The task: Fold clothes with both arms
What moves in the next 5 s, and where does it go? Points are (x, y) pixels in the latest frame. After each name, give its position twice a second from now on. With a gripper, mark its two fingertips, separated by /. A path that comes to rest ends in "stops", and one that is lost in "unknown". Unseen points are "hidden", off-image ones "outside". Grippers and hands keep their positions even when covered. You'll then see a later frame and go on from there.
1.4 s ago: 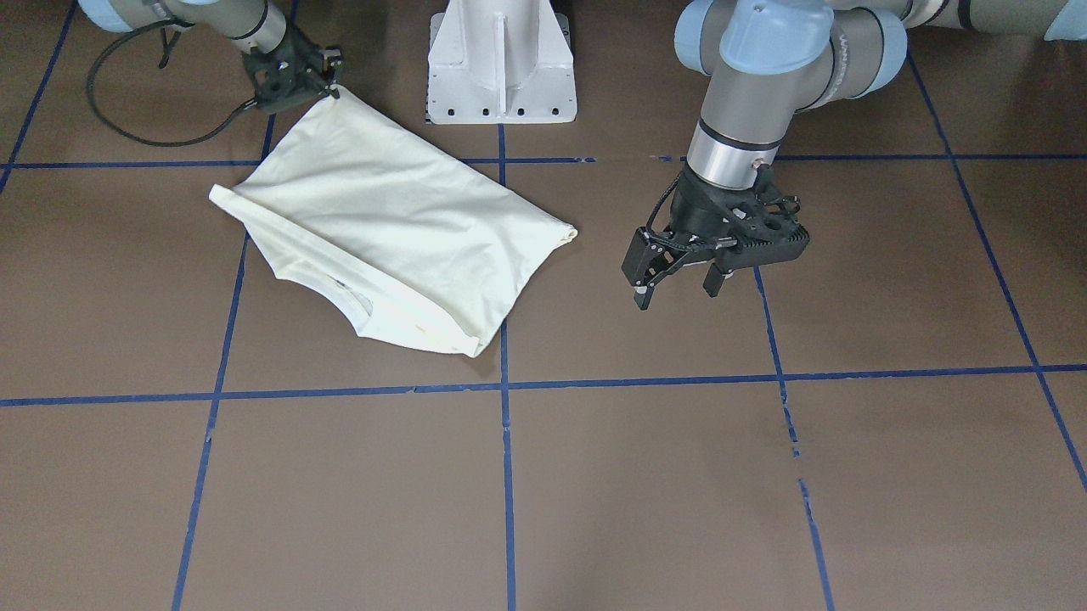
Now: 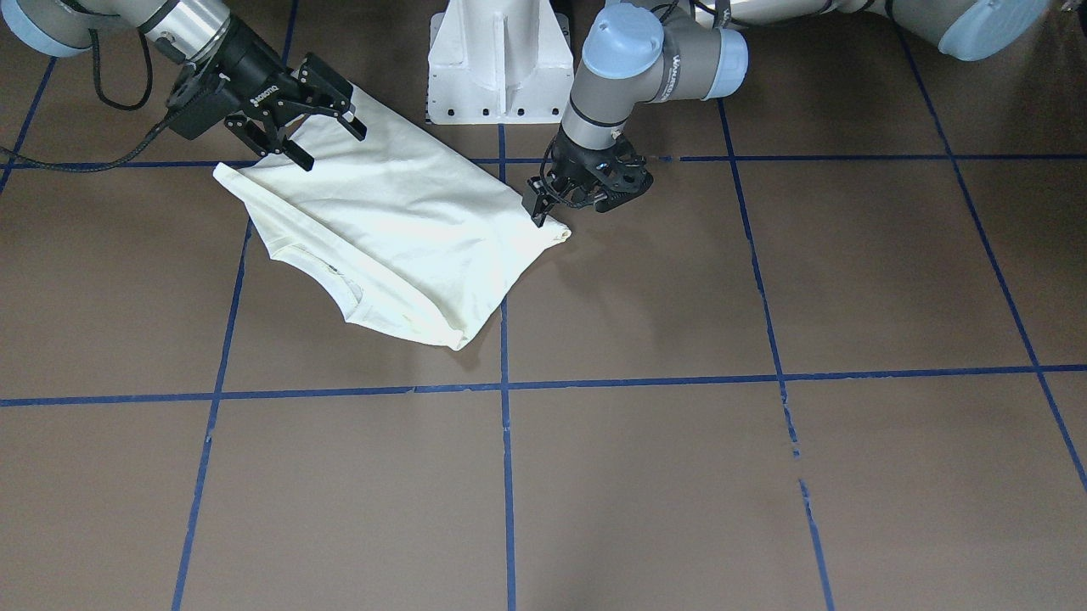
white shirt: (387, 229) (404, 243) (421, 258) (438, 277) (457, 312) (477, 347) (486, 363) stops
robot's left gripper: (571, 213)/(534, 230) (558, 234)/(535, 244) (557, 257)/(554, 259) (584, 362)/(580, 364) (587, 463)/(582, 464) (590, 491)/(580, 494) (649, 484)/(588, 500) (694, 369)/(628, 378) (706, 300)/(641, 302) (704, 297)/(639, 299) (697, 296)/(633, 297)
robot's right gripper: (361, 144)/(312, 172) (354, 151)/(305, 179) (352, 153)/(303, 180) (350, 159)/(300, 185) (346, 175)/(296, 198) (347, 185)/(297, 206) (354, 201)/(302, 217) (385, 212)/(327, 225) (433, 222)/(375, 233) (425, 221)/(370, 233) (418, 226)/(364, 237)

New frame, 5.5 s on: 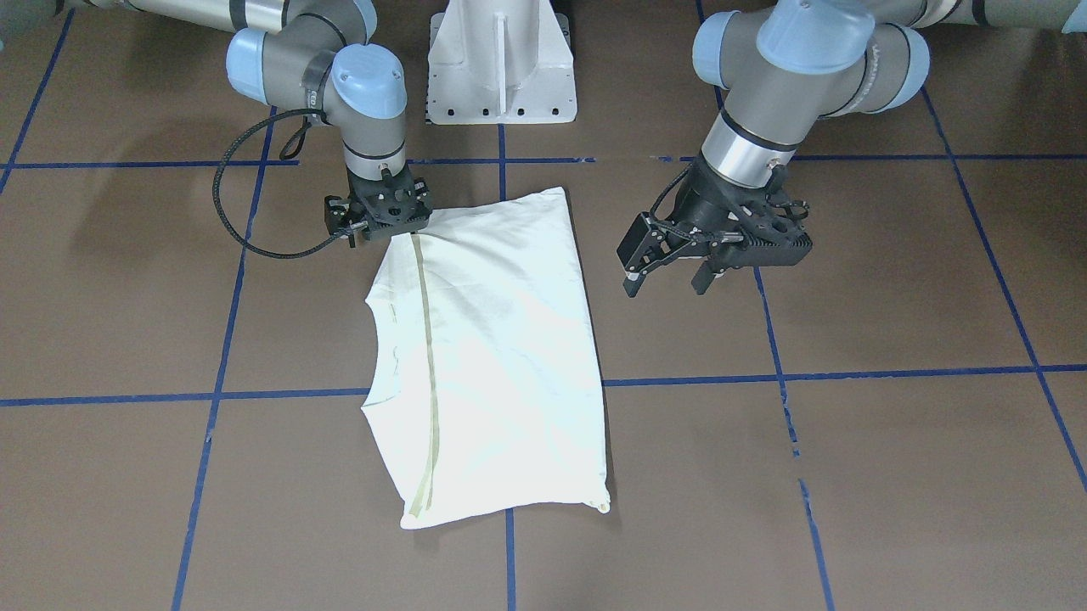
robot's left gripper: (691, 294)/(627, 295) (674, 286)/(611, 288) (661, 278)/(599, 280) (660, 277)/(598, 278) (661, 278)/(599, 279) (660, 278)/(597, 279) (652, 276)/(589, 277) (629, 247)/(572, 253) (584, 178)/(546, 198) (574, 169)/(541, 190) (567, 183)/(534, 203)
robot's right gripper: (410, 232)/(356, 244) (366, 249)/(309, 262) (349, 259)/(286, 274) (412, 302)/(349, 318) (415, 319)/(355, 333) (399, 323)/(339, 335) (345, 339)/(281, 352) (355, 325)/(287, 342) (384, 286)/(315, 306) (396, 277)/(330, 297) (397, 277)/(331, 296)

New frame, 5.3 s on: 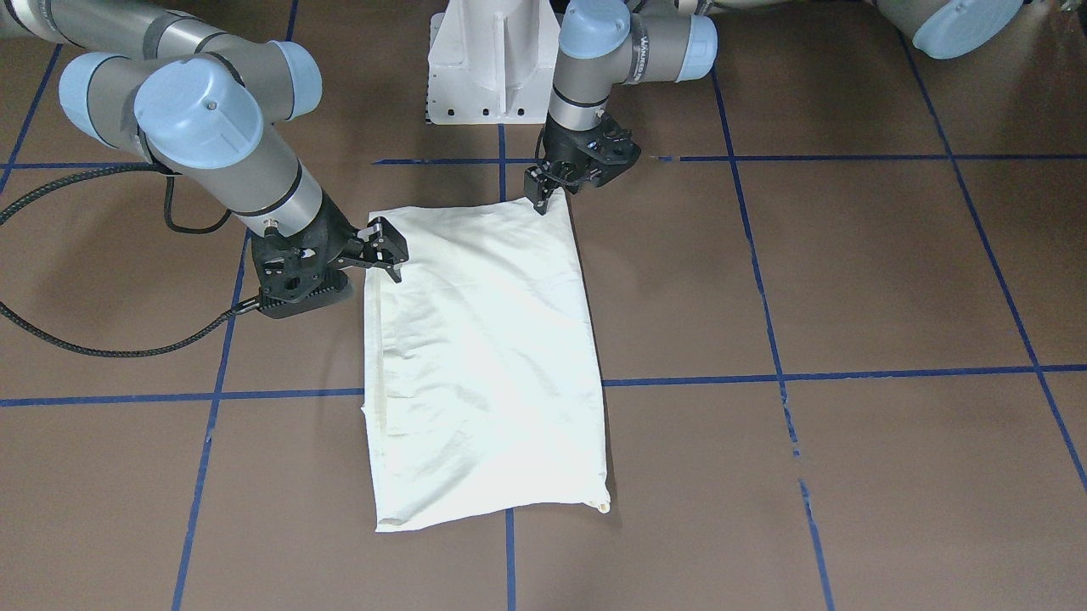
robot's left gripper: (569, 193)/(539, 212) (563, 202)/(545, 213) (549, 204)/(548, 204) (550, 192)/(549, 193) stops
robot's right gripper: (397, 278)/(331, 297) (397, 278)/(331, 297) (394, 277)/(329, 296) (415, 265)/(351, 272) (449, 241)/(395, 228) (441, 236)/(394, 217) (428, 236)/(382, 216) (429, 234)/(382, 214) (428, 232)/(390, 216) (414, 225)/(410, 224) (417, 224)/(415, 223)

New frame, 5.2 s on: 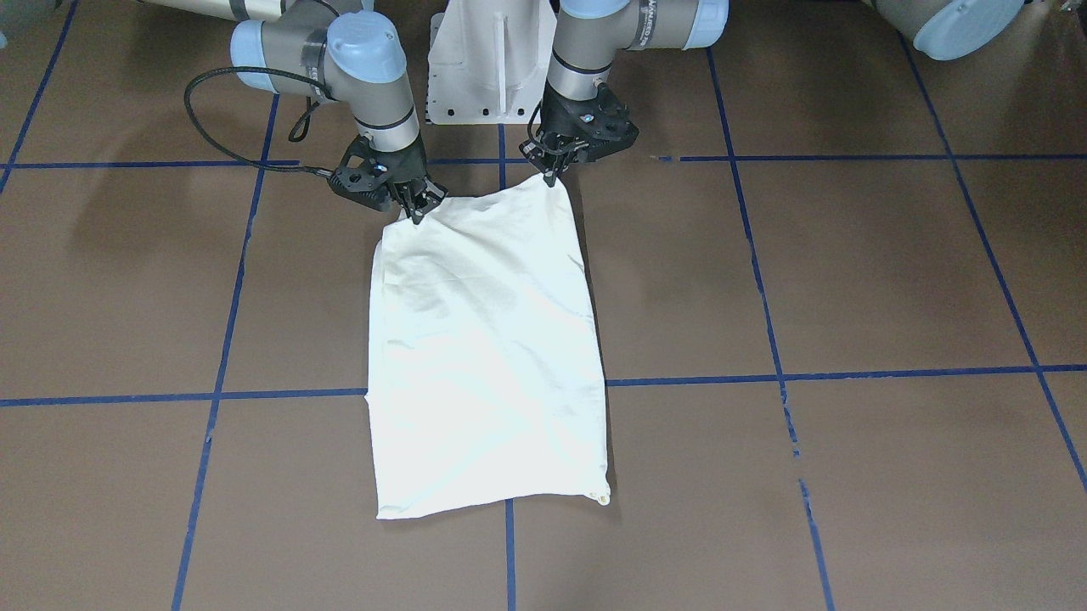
white shirt: (486, 351) (495, 314) (503, 282) (507, 310) (512, 338) (513, 357) (509, 359) (505, 361) (504, 359) (504, 351) (503, 343)
robot's left gripper: (549, 184)/(548, 184) (547, 136)/(546, 136) (548, 118)/(547, 118) (571, 225)/(570, 225) (588, 329)/(587, 330) (607, 366)/(606, 367) (663, 408)/(623, 426) (665, 361)/(611, 373) (611, 323)/(566, 330) (577, 299)/(533, 302) (558, 273)/(514, 273)
robot's right gripper: (420, 220)/(418, 219) (430, 176)/(428, 176) (439, 176)/(437, 176) (437, 263)/(435, 262) (450, 355)/(448, 354) (441, 392)/(438, 390) (429, 428)/(400, 409) (424, 427)/(366, 397) (366, 443)/(304, 420) (345, 443)/(283, 422) (343, 441)/(281, 419)

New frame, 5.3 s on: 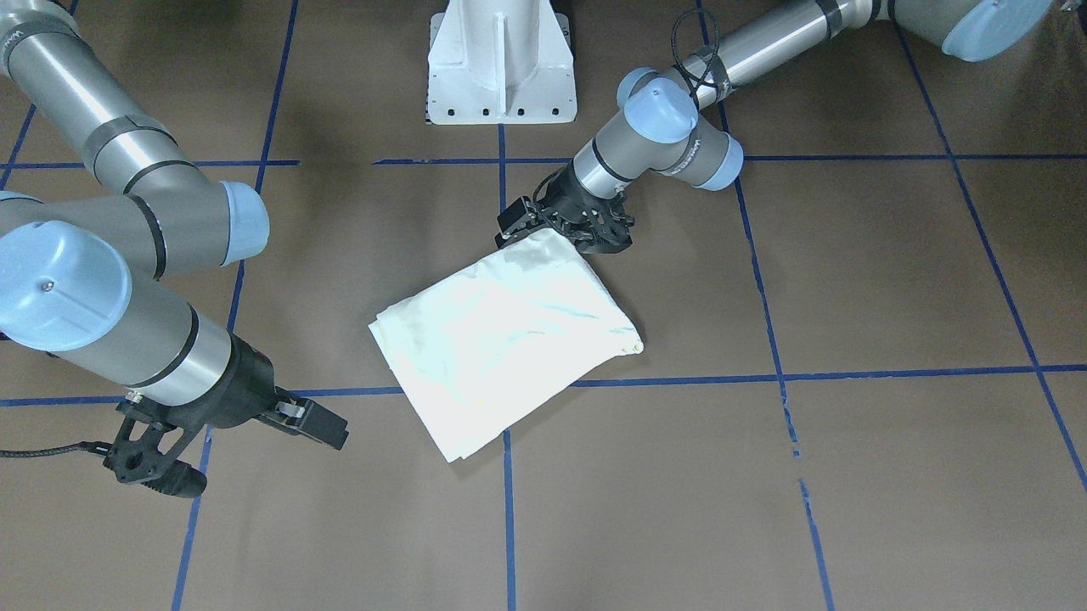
white shirt: (503, 338) (514, 314) stops
robot's left gripper: (541, 247)/(498, 246) (565, 216)/(522, 213) (623, 206)/(576, 201) (755, 251)/(692, 242) (983, 289)/(896, 275) outside/(1061, 260) outside outside outside outside outside
robot's right gripper: (342, 441)/(280, 419) (340, 441)/(278, 419) (306, 446)/(243, 426) (106, 443)/(35, 442) outside outside outside outside outside outside outside

